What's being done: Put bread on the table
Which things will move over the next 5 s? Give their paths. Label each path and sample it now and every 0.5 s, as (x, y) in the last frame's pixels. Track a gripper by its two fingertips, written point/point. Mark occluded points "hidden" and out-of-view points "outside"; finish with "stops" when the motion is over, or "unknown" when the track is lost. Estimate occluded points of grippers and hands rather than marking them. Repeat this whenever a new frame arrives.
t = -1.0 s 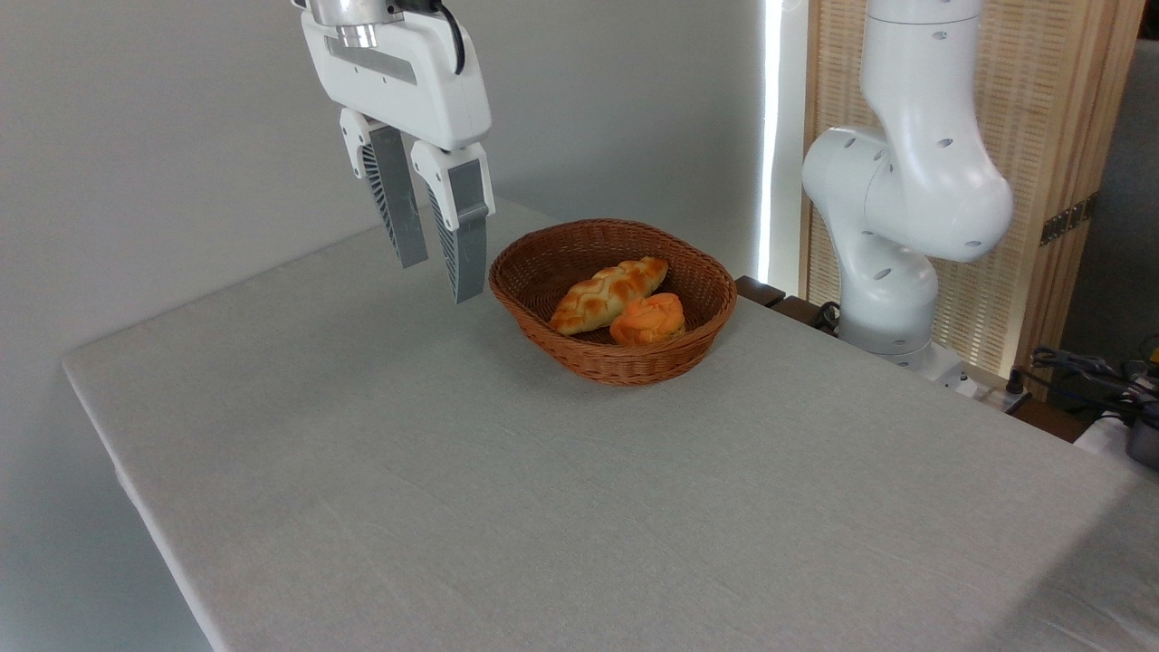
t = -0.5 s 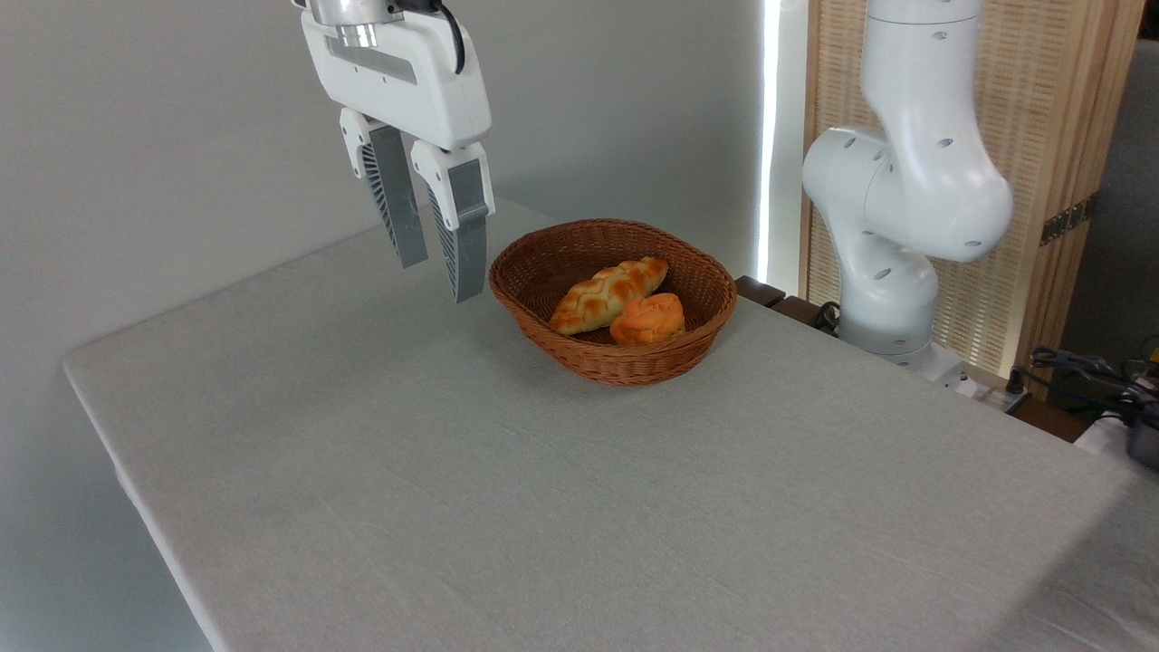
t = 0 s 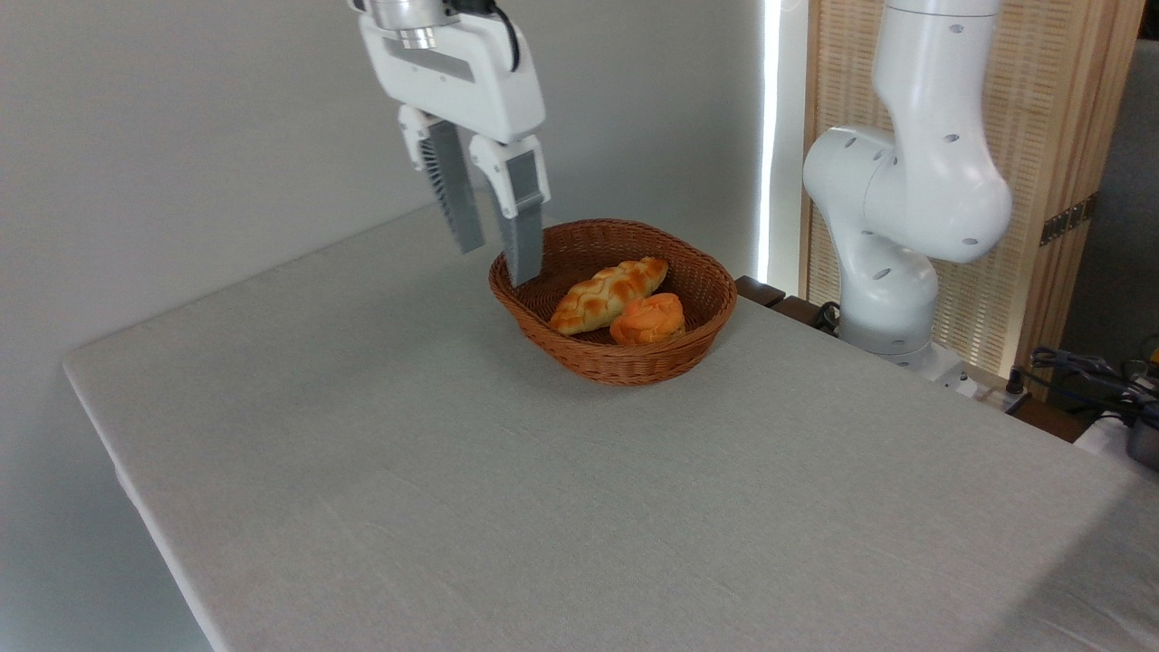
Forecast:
round orange bun: (648, 324) (648, 324) (648, 324) (648, 324) (645, 315) (636, 293) (523, 337) (459, 418) (447, 440) (445, 445) (444, 449)
robot gripper: (471, 248)/(525, 281) (564, 245)/(613, 272) (599, 270)/(639, 293) (620, 302)/(651, 321) (628, 311)/(652, 329) (618, 286)/(639, 304) (503, 327)/(528, 347) (439, 408)/(465, 429) (425, 387)/(463, 413) (420, 339)/(473, 370) (417, 301)/(482, 335)

